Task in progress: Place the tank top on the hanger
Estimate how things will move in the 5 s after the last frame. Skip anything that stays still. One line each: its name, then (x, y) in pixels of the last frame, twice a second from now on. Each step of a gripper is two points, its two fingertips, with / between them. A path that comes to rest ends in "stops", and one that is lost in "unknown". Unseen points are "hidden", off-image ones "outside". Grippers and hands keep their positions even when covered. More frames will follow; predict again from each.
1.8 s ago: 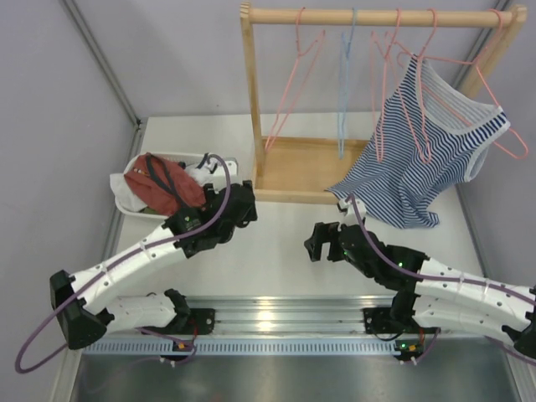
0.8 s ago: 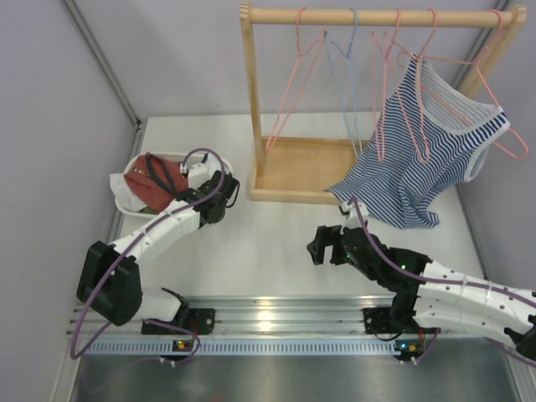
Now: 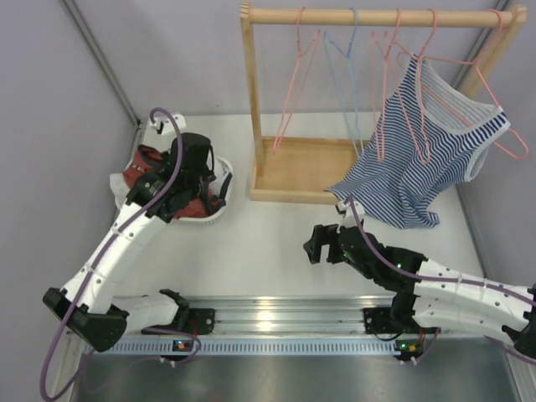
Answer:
red tank top with dark trim: (174, 184) (182, 182) (187, 182) (188, 182) (187, 183) (200, 181) (243, 168) (295, 146) (311, 170) (272, 209) (276, 250)
robot's left gripper: (196, 164)/(196, 164) (218, 167)/(218, 167) (213, 147)/(213, 147) (206, 149)/(206, 149) (198, 151)/(198, 151) (179, 134)/(179, 134) (205, 79)/(205, 79) (223, 55)/(223, 55) (220, 82)/(220, 82) (210, 145)/(210, 145) (235, 215)/(235, 215)
robot's right gripper: (305, 245)/(333, 239) (292, 236)/(318, 230) (267, 224)/(292, 219) (230, 219)/(256, 213) (235, 207)/(236, 207) (245, 192)/(246, 192) (311, 129)/(312, 128) (382, 82)/(382, 82) (373, 93)/(373, 93) (327, 159)/(328, 159) (319, 224)/(320, 224)

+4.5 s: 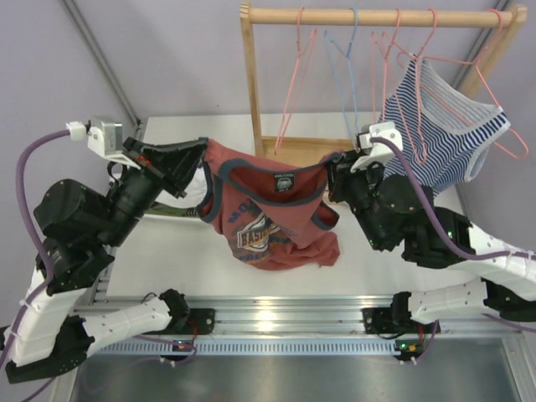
red tank top with dark trim: (272, 207) (276, 249) (279, 253) stops
robot's left gripper: (209, 141)/(209, 141) (235, 213)/(235, 213) (240, 224)/(240, 224) (240, 229)/(249, 228) (232, 227)/(248, 224) (226, 224)/(241, 221) (221, 213)/(236, 210) (223, 207)/(238, 205) (226, 204)/(242, 203) stops
robot's right gripper: (328, 156)/(328, 156) (319, 221)/(320, 221) (319, 244)/(319, 244) (311, 246)/(318, 244) (302, 248)/(324, 240) (283, 242)/(307, 232) (316, 126)/(348, 122) (405, 77)/(437, 82) (407, 78)/(431, 80) (404, 85)/(415, 84) (410, 84)/(410, 84)

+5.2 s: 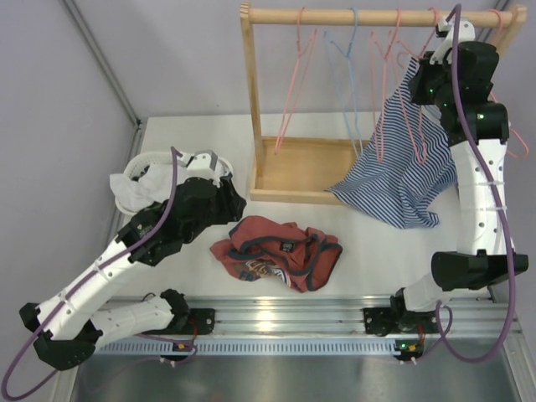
pink wire hanger: (415, 90) (419, 83) (425, 97) (421, 133) (395, 193) (378, 226) (364, 228) (345, 231) (335, 233) (331, 240) (328, 248)
robot's left gripper: (228, 203)/(244, 202) (228, 202)/(244, 201) (228, 202)/(244, 201) (231, 206)/(247, 205) (236, 228)/(250, 228) (234, 240)/(248, 240) (233, 242)/(247, 241) (233, 241)/(247, 241) (236, 246)/(249, 247) (234, 244)/(246, 246) (238, 244)/(239, 244)
robot's right gripper: (411, 83)/(411, 83) (416, 73)/(416, 73) (423, 90)/(423, 90) (420, 119)/(421, 119) (389, 199)/(390, 199) (375, 219)/(375, 219) (361, 220)/(361, 220) (332, 229)/(332, 229) (328, 227)/(328, 227) (325, 234)/(325, 234) (326, 243)/(326, 242)

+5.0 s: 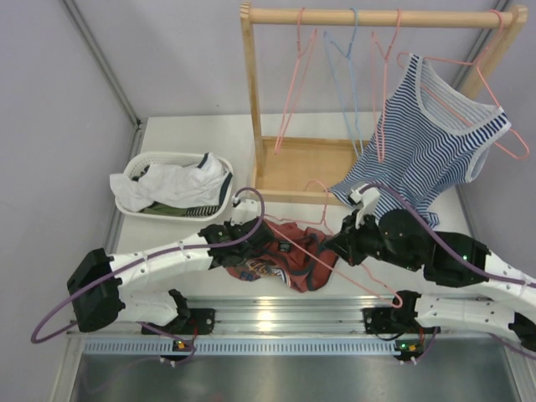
pink wire hanger: (328, 247) (320, 257) (310, 256) (296, 254) (281, 250) (268, 247) (266, 245) stops
robot's left gripper: (237, 244)/(240, 244) (240, 240)/(240, 240) (243, 237)/(243, 237) (245, 232)/(245, 232) (243, 230)/(243, 230) (242, 229)/(242, 229) (233, 227)/(243, 228) (236, 232)/(247, 236) (246, 226)/(258, 231) (252, 219)/(265, 225) (257, 218)/(267, 223)
robot's right gripper: (326, 242)/(326, 242) (317, 256)/(318, 256) (306, 253)/(306, 253) (295, 252)/(295, 251) (276, 247)/(276, 246) (265, 243)/(265, 243) (260, 243)/(261, 242) stops

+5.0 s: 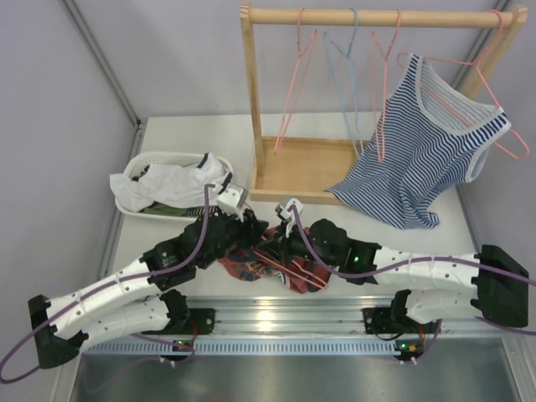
pink wire hanger: (264, 246) (263, 245) (264, 243) (264, 242) (264, 242) (263, 242) (262, 240) (261, 237) (266, 235) (271, 231) (279, 226)
robot's left gripper: (256, 218)/(267, 223) (261, 222)/(263, 223) (258, 221)/(260, 222) (256, 221)/(259, 222) (256, 221)/(259, 222) (256, 222)/(258, 223) (252, 220)/(255, 221) (249, 215)/(252, 216) (249, 215)/(251, 216) (256, 210)/(258, 211) (265, 205)/(268, 205)
robot's right gripper: (259, 244)/(259, 243) (259, 246)/(259, 245) (261, 245)/(271, 234) (304, 239)/(311, 237) (312, 247)/(319, 245) (310, 252)/(316, 250) (320, 252)/(320, 252) (327, 254)/(328, 254) (329, 250)/(329, 250) (310, 239)/(310, 239) (303, 228)/(303, 228)

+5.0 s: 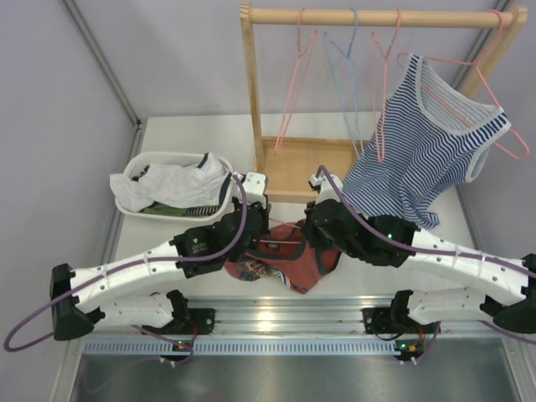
pink wire hanger: (280, 225) (282, 224) (284, 224) (286, 224) (286, 224) (285, 226) (285, 228) (287, 232) stops
robot's left gripper: (266, 204)/(269, 205) (269, 202)/(272, 203) (273, 200)/(276, 201) (275, 197)/(278, 198) (275, 195)/(278, 196) (276, 196)/(278, 197) (277, 198)/(279, 199) (281, 200)/(283, 201) (281, 200)/(284, 202) (274, 194)/(293, 204) (265, 190)/(294, 206)
robot's right gripper: (303, 228)/(303, 228) (299, 223)/(311, 218) (293, 214)/(301, 205) (281, 223)/(285, 211) (273, 223)/(275, 216) (268, 222)/(269, 221) (268, 225)/(268, 224) (270, 233)/(270, 228) (270, 228)/(271, 228) (275, 226)/(275, 225) (277, 222)/(277, 222)

